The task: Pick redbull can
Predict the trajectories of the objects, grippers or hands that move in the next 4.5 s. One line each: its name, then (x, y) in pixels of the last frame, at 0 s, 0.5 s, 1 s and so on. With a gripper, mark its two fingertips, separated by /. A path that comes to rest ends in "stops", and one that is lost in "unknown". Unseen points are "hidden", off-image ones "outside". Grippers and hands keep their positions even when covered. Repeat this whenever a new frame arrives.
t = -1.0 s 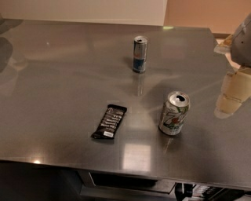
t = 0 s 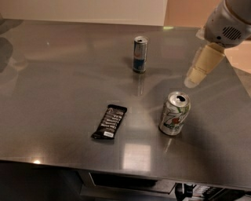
Red Bull can: (140, 55) (140, 55) (140, 55) (140, 55) (140, 55) (140, 55) (141, 55) (142, 50) (145, 42) (148, 36)
robot gripper: (189, 84)/(198, 35) (167, 73)/(183, 33) (150, 68)/(170, 32) (139, 63)/(160, 31) (131, 58)/(153, 30) (133, 54)/(147, 37) (135, 53)/(144, 43) (137, 48)/(146, 38) (140, 40)/(149, 30) (144, 35)/(152, 24)

